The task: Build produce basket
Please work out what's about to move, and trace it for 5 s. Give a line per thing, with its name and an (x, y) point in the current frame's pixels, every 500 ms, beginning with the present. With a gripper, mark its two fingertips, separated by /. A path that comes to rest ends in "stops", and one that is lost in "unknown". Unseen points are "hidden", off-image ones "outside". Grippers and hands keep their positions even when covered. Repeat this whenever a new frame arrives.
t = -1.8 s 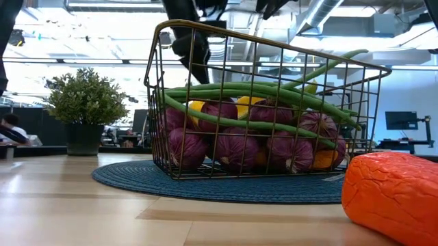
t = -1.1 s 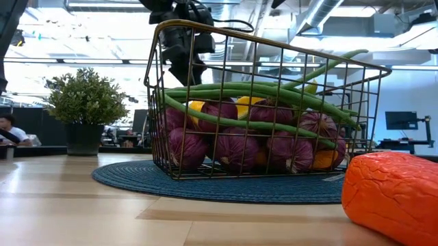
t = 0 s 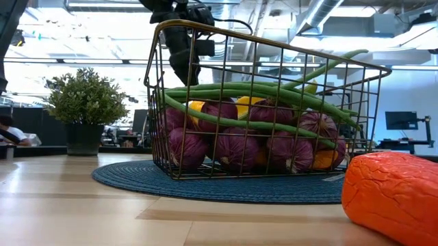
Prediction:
robot's left gripper: (199, 96)/(198, 96) (202, 95)/(203, 93) (192, 100)/(204, 93) (193, 100)/(202, 94) (201, 106)/(194, 105) (195, 130)/(183, 133) (207, 128)/(195, 132) (205, 129)/(194, 131) (203, 142)/(192, 144) (209, 142)/(200, 145) (209, 136)/(205, 138)
robot's right gripper: outside outside outside outside outside outside/(279, 7) outside/(279, 8) outside/(279, 8) outside/(276, 6) stops

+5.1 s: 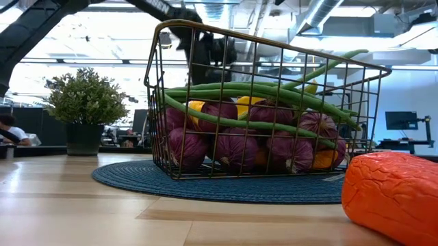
green chayote: hidden (222, 69) (237, 46) (234, 47) (223, 70) (228, 78) stops
robot's left gripper: (214, 125)/(210, 127) (225, 75)/(223, 73) (239, 33)/(236, 28) (242, 31)/(240, 24) (227, 70)/(222, 63) (242, 69)/(236, 58) (236, 49)/(230, 41) (189, 18)/(185, 12) (137, 5)/outside (110, 16)/(108, 9) (106, 12)/(100, 4)
robot's right gripper: outside/(277, 6) outside/(285, 7) outside outside outside outside outside outside outside outside outside

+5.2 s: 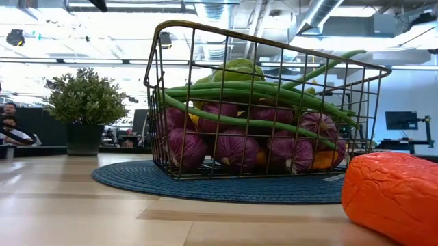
orange carrot: (405, 198) (405, 198) (405, 198) (405, 198) (405, 198) (403, 195) (394, 180) (389, 172) hidden hidden (271, 33)
robot's left gripper: (106, 12)/(100, 3) (118, 5)/outside stops
robot's right gripper: outside outside outside outside outside outside outside (429, 38)/(433, 44) outside outside (274, 43)/(275, 44)

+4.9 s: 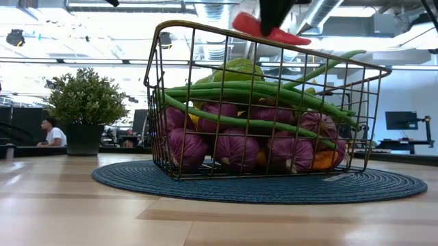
orange carrot: (268, 31) (284, 41) (300, 51) (287, 74) (295, 102) (304, 110) stops
robot's right gripper: (269, 36)/(270, 37) (297, 39)/(298, 39) (295, 45)/(296, 47) (289, 76)/(290, 77) (276, 110)/(277, 111) (280, 106)/(281, 107) (279, 103)/(286, 110) (269, 87)/(278, 99) (275, 90)/(284, 102) (279, 92)/(287, 104) (284, 87)/(292, 102)

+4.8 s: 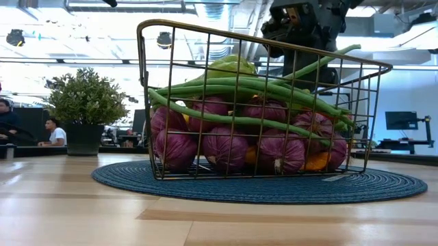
robot's left gripper: (116, 5)/outside (116, 5)/outside (111, 9)/outside (108, 7)/outside (90, 7)/outside (101, 9)/outside outside (85, 4)/outside (105, 16)/(95, 6) (115, 34)/(108, 26) (122, 40)/(116, 33)
robot's right gripper: (280, 90)/(289, 103) (285, 86)/(292, 102) (273, 66)/(281, 83) (255, 40)/(262, 58) (280, 4)/(284, 19) outside outside outside outside outside (384, 7)/(367, 18)

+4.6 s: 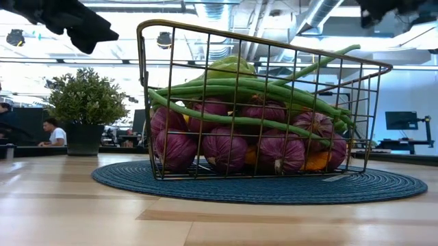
robot's left gripper: (117, 35)/(110, 27) (121, 41)/(116, 33) (125, 49)/(121, 42) (115, 50)/(109, 42) (96, 35)/(85, 25) (103, 58)/(94, 49) (108, 50)/(101, 41) (109, 50)/(103, 41) (106, 53)/(98, 43) (106, 53)/(100, 40) (108, 50)/(103, 42)
robot's right gripper: outside (381, 10)/(365, 21) (382, 23)/(366, 34) (382, 22)/(366, 34) (382, 20)/(366, 32) (382, 21)/(366, 33) (381, 19)/(366, 35) (374, 17)/(361, 31) (365, 36)/(363, 39) (357, 45)/(357, 45) (356, 46)/(356, 46)

